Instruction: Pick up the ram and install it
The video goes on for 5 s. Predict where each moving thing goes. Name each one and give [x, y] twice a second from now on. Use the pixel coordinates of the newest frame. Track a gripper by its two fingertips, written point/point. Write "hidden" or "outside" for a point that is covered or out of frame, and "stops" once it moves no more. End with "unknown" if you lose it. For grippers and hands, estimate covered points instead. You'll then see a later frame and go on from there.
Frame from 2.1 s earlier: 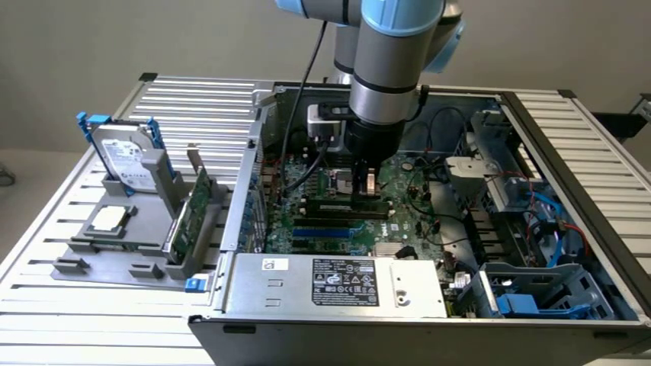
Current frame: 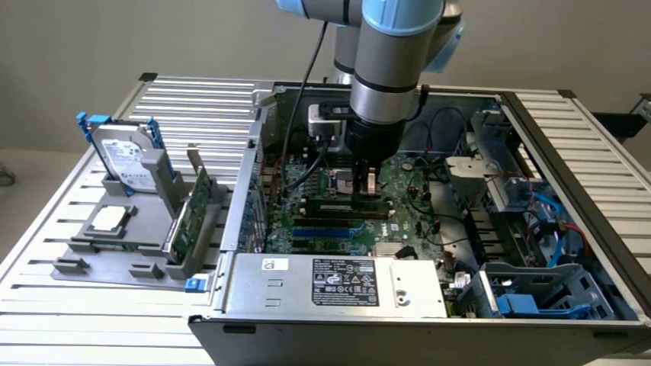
gripper: [355, 206]/[355, 207] [355, 206]/[355, 207] [355, 206]/[355, 207] [355, 204]/[355, 210] [353, 198]/[354, 212] [349, 193]/[351, 207] stops

